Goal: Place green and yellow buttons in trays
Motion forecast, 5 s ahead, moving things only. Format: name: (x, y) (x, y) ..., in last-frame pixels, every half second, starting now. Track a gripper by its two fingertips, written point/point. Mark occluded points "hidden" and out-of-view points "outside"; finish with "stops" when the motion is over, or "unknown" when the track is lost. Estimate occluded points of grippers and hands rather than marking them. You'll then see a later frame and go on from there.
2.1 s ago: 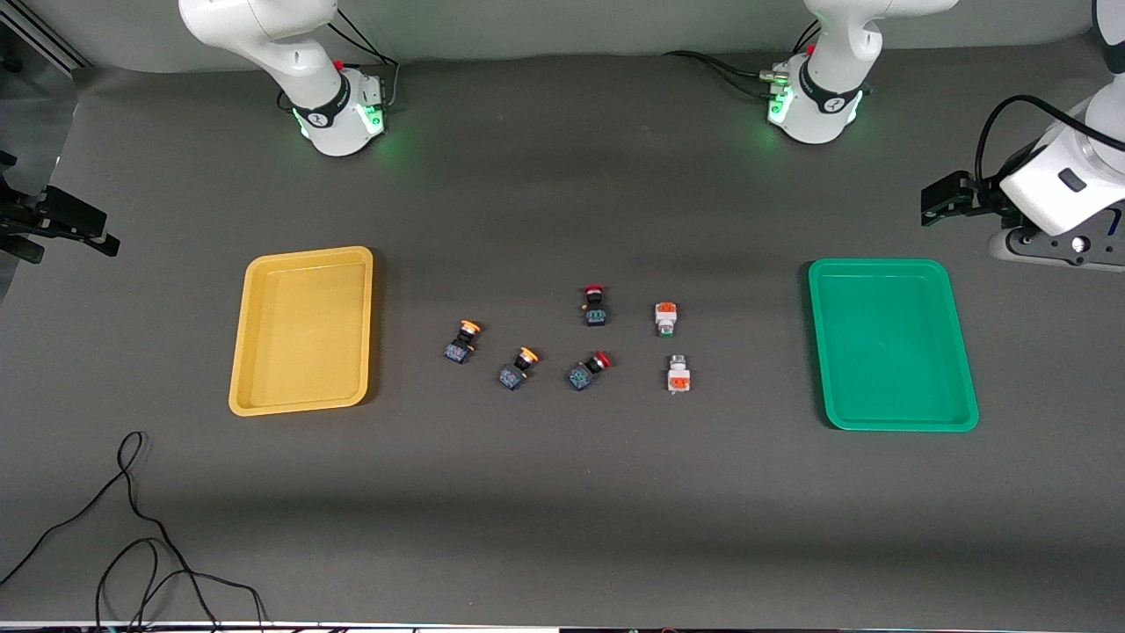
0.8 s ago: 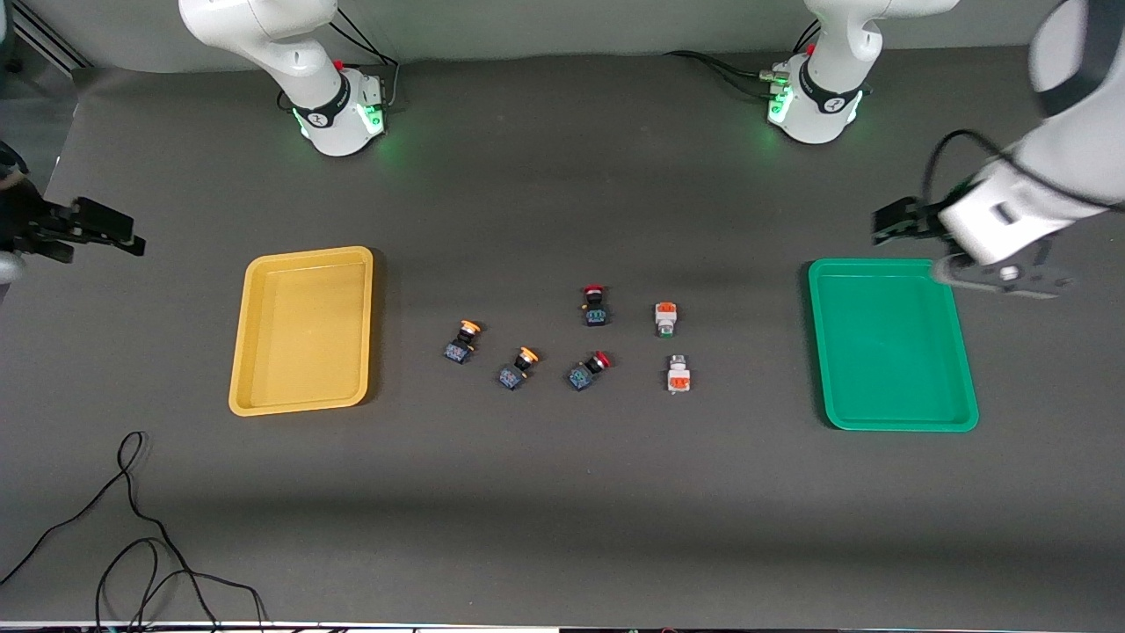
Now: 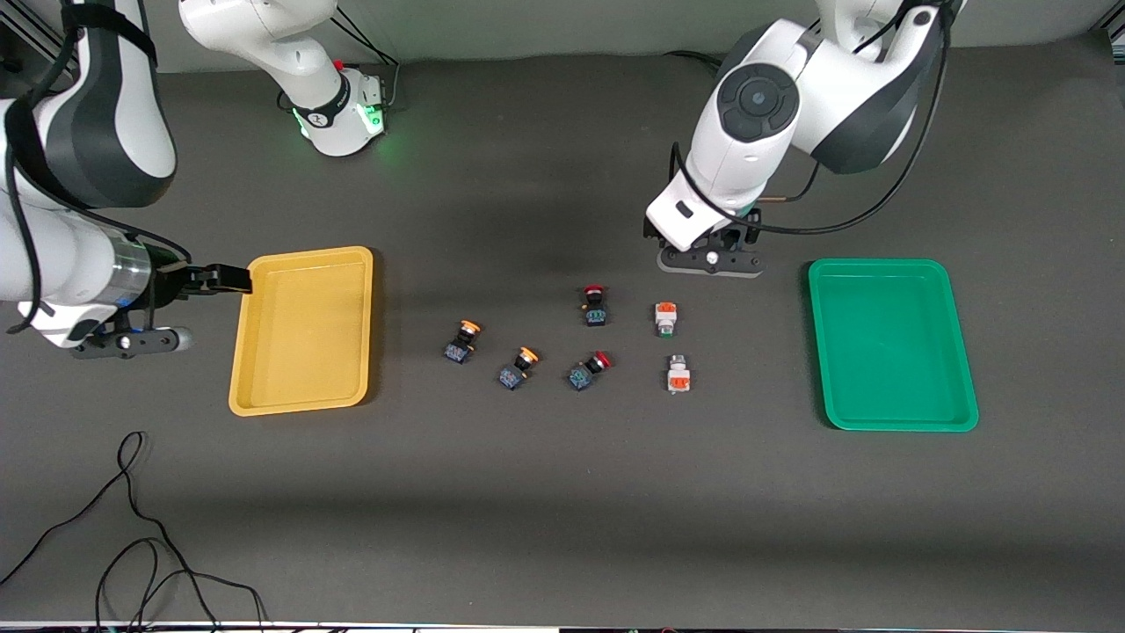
yellow-capped black button: (462, 341) (462, 341) (462, 341) (462, 341) (463, 341) (455, 342) (410, 338) (305, 321) (245, 327) (269, 360) (287, 366)
white and orange button with green cap: (664, 318) (664, 318) hidden hidden hidden hidden (892, 349) (856, 353) (854, 353) hidden (854, 353)
robot's left gripper: (664, 244)/(723, 247) (653, 292)/(703, 297) (649, 317)/(695, 319) (656, 321)/(679, 321) (674, 323)/(695, 321) (798, 323)/(824, 323) (878, 352)/(901, 353) (845, 354)/(869, 356) (861, 344)/(913, 348) (828, 348)/(888, 354) (690, 357)/(745, 356)
robot's right gripper: (189, 293)/(249, 287) (292, 301)/(347, 299) (391, 328)/(440, 332) (429, 340)/(475, 348) (438, 346)/(480, 356) (456, 350)/(474, 355) (407, 348)/(427, 353) (273, 322)/(294, 327) (239, 348)/(260, 350) (260, 368)/(279, 370) (257, 370)/(301, 371)

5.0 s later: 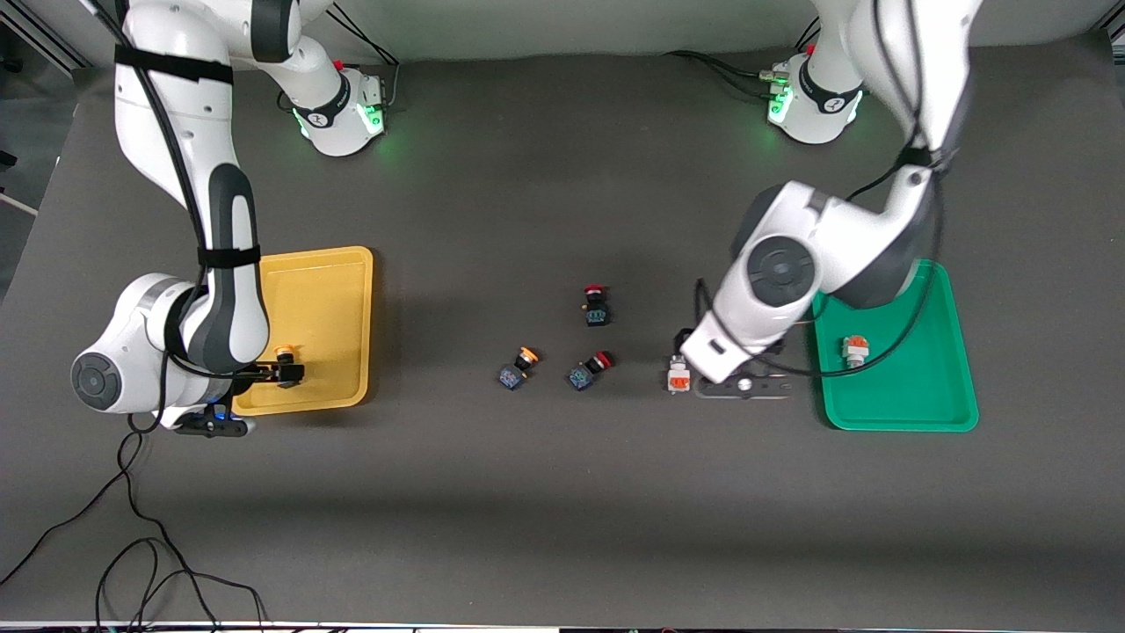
yellow-capped black button: (517, 368) (517, 368) (517, 368) (517, 368) (514, 368) (441, 366) (296, 335) (337, 327) (346, 341) stops
white and orange button with green cap: (678, 373) hidden hidden hidden (764, 338) (916, 330) (928, 341) (912, 343) stops
robot's left gripper: (691, 357)/(746, 356) (662, 383)/(710, 380) (658, 380)/(697, 376) (669, 383)/(689, 380) (757, 350)/(781, 347) (939, 338)/(964, 337) (917, 345)/(938, 346) (906, 343)/(947, 346) (998, 304)/(1061, 308) (1025, 252)/(1097, 259) (944, 235)/(1019, 242)
robot's right gripper: (257, 369)/(301, 371) (392, 366)/(437, 375) (465, 369)/(502, 392) (487, 361)/(524, 384) (504, 370)/(526, 384) (431, 377)/(450, 387) (285, 343)/(304, 347) (332, 331)/(350, 334) (306, 340)/(341, 345) (188, 322)/(244, 319) (101, 278)/(161, 270)

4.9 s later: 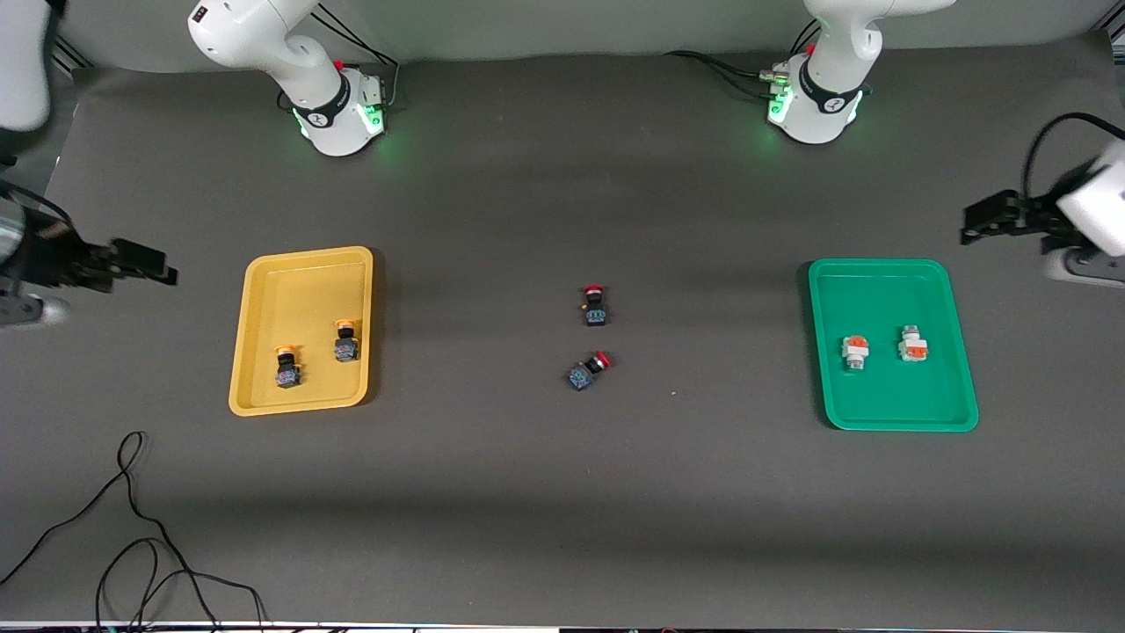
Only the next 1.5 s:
robot's left gripper: (968, 239)/(1042, 247) (931, 227)/(1006, 233) (940, 223)/(1015, 229) (940, 223)/(1016, 229)
robot's right gripper: (116, 287)/(176, 281) (95, 276)/(157, 266) (105, 281)/(167, 267) (115, 266)/(181, 258)

